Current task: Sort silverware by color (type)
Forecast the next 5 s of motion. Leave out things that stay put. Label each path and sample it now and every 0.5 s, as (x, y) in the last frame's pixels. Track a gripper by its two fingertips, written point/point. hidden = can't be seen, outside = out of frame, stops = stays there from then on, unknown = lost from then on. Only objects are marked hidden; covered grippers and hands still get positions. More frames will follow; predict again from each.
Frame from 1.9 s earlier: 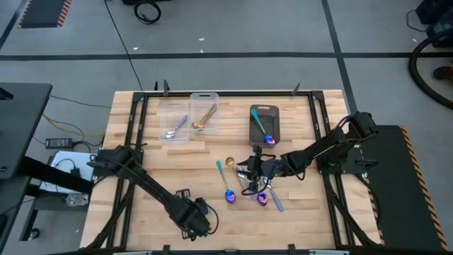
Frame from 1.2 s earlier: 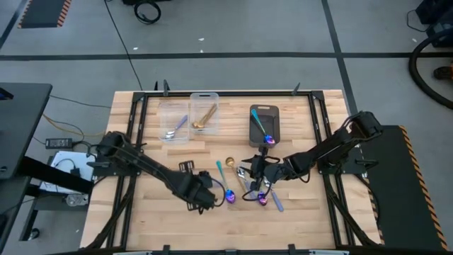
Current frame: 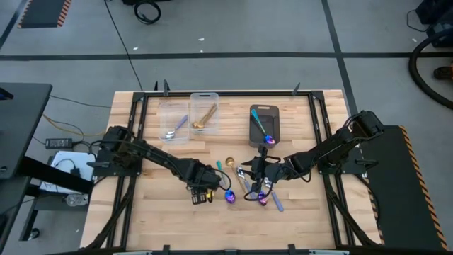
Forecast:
silver spoon with lavender handle: (205, 185) (204, 185) (203, 185) (201, 178) (195, 158) (185, 137) (176, 125) stops
robot's left gripper: (199, 182)/(201, 189) (198, 185)/(199, 191) (198, 186)/(198, 187) (201, 181)/(201, 182) (193, 158)/(193, 159) (183, 135)/(183, 136) (174, 124)/(174, 124) (171, 127)/(173, 128) (183, 130)/(186, 134) (197, 144)/(200, 148) (203, 167)/(205, 172)
robot's right gripper: (240, 170)/(241, 164) (240, 171)/(241, 165) (240, 173)/(241, 167) (241, 173)/(242, 168) (241, 172)/(242, 167) (240, 171)/(241, 166) (240, 171)/(241, 166) (240, 171)/(241, 166) (240, 171)/(241, 166) (245, 174)/(246, 169) (257, 182)/(258, 177)

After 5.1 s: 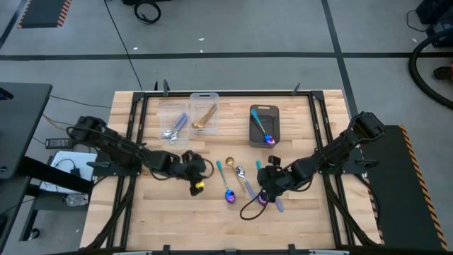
iridescent spoon with teal handle: (226, 183) (226, 183) (226, 183) (226, 183) (226, 183) (223, 183) (223, 175) (224, 166) (230, 161) stops
robot's left gripper: (205, 171)/(206, 176) (219, 180)/(220, 188) (229, 183)/(228, 192) (231, 195)/(228, 203) (232, 196)/(229, 203) (231, 200)/(230, 200) (227, 190)/(227, 191) (228, 182)/(228, 182) (234, 180)/(234, 180) stops
robot's right gripper: (258, 182)/(259, 177) (252, 170)/(254, 165) (254, 166)/(256, 161) (254, 165)/(256, 160) (254, 165)/(256, 159) (253, 166)/(255, 161) (248, 166)/(249, 160) (236, 171)/(238, 162) (228, 168)/(229, 161) stops

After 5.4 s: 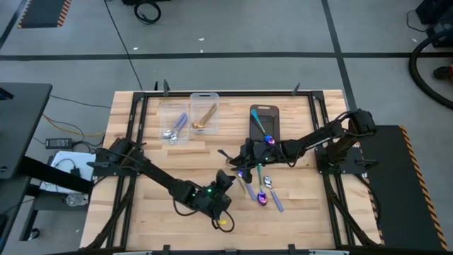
iridescent spoon with teal handle: (234, 164) (241, 151) (257, 126) (260, 120) (260, 124) (263, 127) stops
robot's left gripper: (235, 177)/(233, 183) (223, 178)/(222, 185) (221, 181)/(220, 187) (214, 174)/(215, 181) (215, 175)/(216, 183) (215, 175)/(216, 182) (215, 175)/(216, 183) (217, 175)/(218, 182) (220, 175)/(220, 182) (224, 177)/(223, 184) (228, 171)/(226, 178)
robot's right gripper: (229, 163)/(229, 162) (237, 152)/(237, 151) (252, 126)/(252, 126) (258, 118)/(258, 117) (259, 122)/(260, 122) (262, 124)/(264, 122) (254, 129)/(258, 124) (249, 144)/(253, 138) (246, 162)/(249, 155) (248, 175)/(251, 168) (253, 177)/(255, 170)

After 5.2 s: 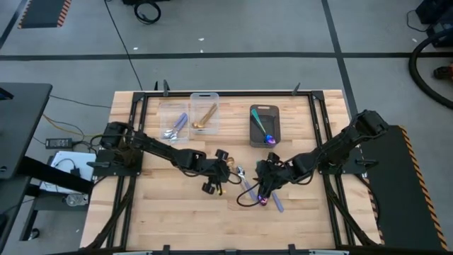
silver spoon with lavender handle: (246, 183) (246, 183) (246, 183) (246, 183) (247, 186) (246, 183) (245, 178) (244, 174) (243, 167) (240, 157) (237, 159)
robot's left gripper: (229, 172)/(226, 178) (226, 176)/(224, 182) (219, 179)/(218, 186) (206, 176)/(204, 182) (205, 178)/(204, 185) (206, 180)/(205, 187) (208, 174)/(208, 182) (212, 174)/(212, 185) (206, 171)/(206, 182) (204, 165)/(205, 176) (207, 168)/(207, 178)
robot's right gripper: (254, 179)/(256, 172) (253, 183)/(256, 176) (248, 188)/(250, 181) (247, 190)/(250, 183) (249, 189)/(250, 186) (250, 184)/(251, 182) (249, 176)/(250, 174) (245, 173)/(245, 171) (245, 168)/(246, 166) (241, 157)/(241, 155) (234, 162)/(234, 160)

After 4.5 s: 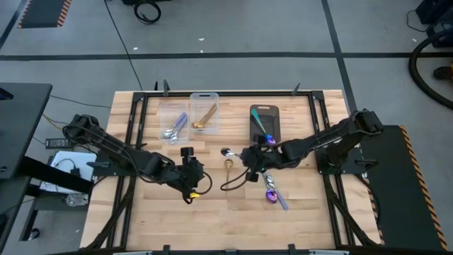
silver spoon with lavender handle: (240, 157) (237, 159) (235, 160) (234, 159) (233, 157) (232, 157) (232, 157) (223, 156) (208, 154) (196, 141) (184, 128)
robot's left gripper: (204, 165)/(205, 176) (207, 168)/(207, 178) (218, 167)/(217, 178) (225, 165)/(222, 175) (228, 154)/(225, 159) (229, 150)/(226, 153) (229, 154)/(229, 155) (221, 159)/(221, 159) (204, 152)/(205, 152) (190, 134)/(190, 134) (179, 122)/(180, 122)
robot's right gripper: (241, 157)/(241, 155) (234, 162)/(234, 160) (235, 163)/(236, 161) (234, 160)/(234, 158) (233, 161)/(233, 159) (231, 160)/(232, 158) (229, 160)/(230, 157) (232, 164)/(234, 155) (237, 170)/(239, 161) (238, 175)/(240, 165) (239, 176)/(241, 165)

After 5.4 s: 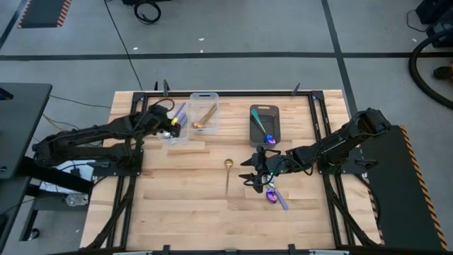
robot's left gripper: (174, 120)/(175, 121) (171, 126)/(171, 126) (170, 126)/(174, 127) (188, 127)/(191, 131) (194, 143)/(197, 149) (204, 152)/(207, 158) (214, 159)/(217, 165) (217, 164)/(221, 169) (220, 166)/(226, 174) (225, 167)/(232, 175) (222, 169)/(226, 175)
robot's right gripper: (239, 176)/(241, 165) (239, 176)/(241, 165) (239, 175)/(241, 165) (243, 176)/(245, 165) (252, 174)/(255, 166) (261, 176)/(264, 167) (261, 170)/(266, 162) (257, 167)/(261, 159) stops

